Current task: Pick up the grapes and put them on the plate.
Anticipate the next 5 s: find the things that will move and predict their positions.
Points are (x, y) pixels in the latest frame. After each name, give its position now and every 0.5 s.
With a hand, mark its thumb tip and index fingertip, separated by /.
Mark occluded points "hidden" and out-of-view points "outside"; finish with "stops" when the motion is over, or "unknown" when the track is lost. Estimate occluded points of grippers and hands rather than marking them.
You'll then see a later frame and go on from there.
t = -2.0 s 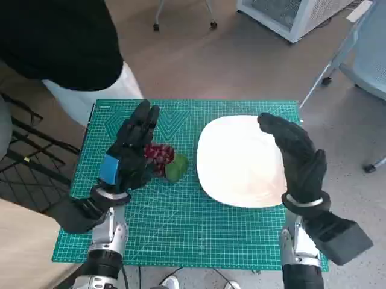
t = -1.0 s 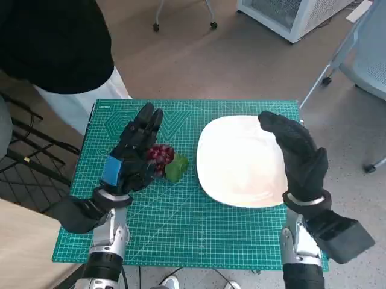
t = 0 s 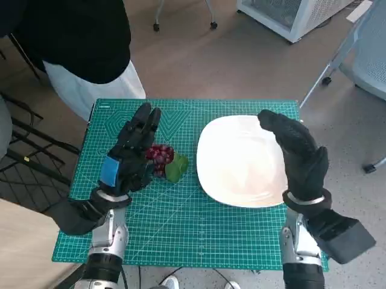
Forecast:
left robot hand: (151, 166)/(147, 105) (150, 166)/(148, 106) (158, 177)/(138, 112) (158, 187)/(138, 121) (159, 184)/(143, 125) (159, 180)/(145, 128) (160, 177)/(147, 131) (160, 175)/(149, 131) (162, 176)/(150, 131) (161, 170)/(146, 127) (163, 164)/(150, 126)

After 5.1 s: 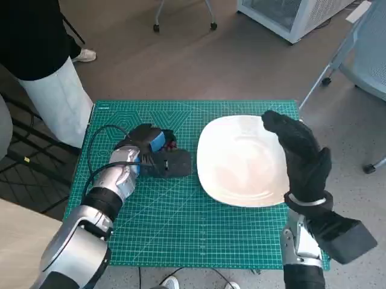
red grape bunch with green leaf: (160, 154) (160, 154) (160, 154) (160, 154) (158, 155) (156, 149) (156, 144) (161, 142) (188, 145) (233, 144) (246, 146)
left robot hand: (163, 163)/(151, 126) (163, 163)/(154, 130) (163, 163)/(154, 131) (163, 163)/(154, 132) (162, 164)/(154, 132) (158, 160)/(151, 124) (156, 157)/(149, 116) (160, 157)/(153, 111) (187, 161)/(181, 112) (231, 160)/(232, 109) (243, 162)/(246, 112)
right robot hand: (326, 149)/(266, 114) (327, 146)/(266, 112) (327, 146)/(265, 111) (326, 145)/(265, 111) (326, 145)/(265, 111) (327, 145)/(265, 110) (326, 144)/(265, 110) (326, 143)/(266, 109) (330, 144)/(269, 109) (338, 145)/(276, 108) (342, 148)/(279, 109)

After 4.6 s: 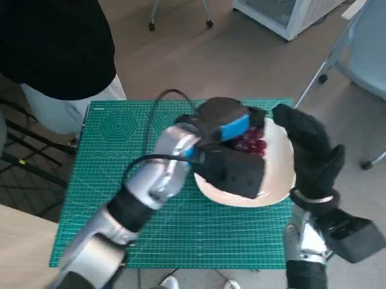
red grape bunch with green leaf: (242, 143) (246, 147) (250, 150) (254, 156) (259, 172) (253, 175) stops
left robot hand: (239, 160)/(242, 108) (244, 162)/(247, 113) (248, 164)/(252, 118) (251, 167)/(256, 122) (247, 169)/(259, 123) (234, 162)/(247, 103) (199, 140)/(196, 76) (159, 146)/(145, 82) (155, 155)/(142, 91) (153, 159)/(140, 97) (153, 161)/(140, 100)
right robot hand: (340, 146)/(277, 108) (343, 149)/(280, 110) (345, 152)/(283, 112) (347, 155)/(286, 113) (347, 155)/(285, 113) (347, 154)/(284, 112) (344, 154)/(282, 112) (335, 150)/(274, 110) (332, 149)/(271, 111) stops

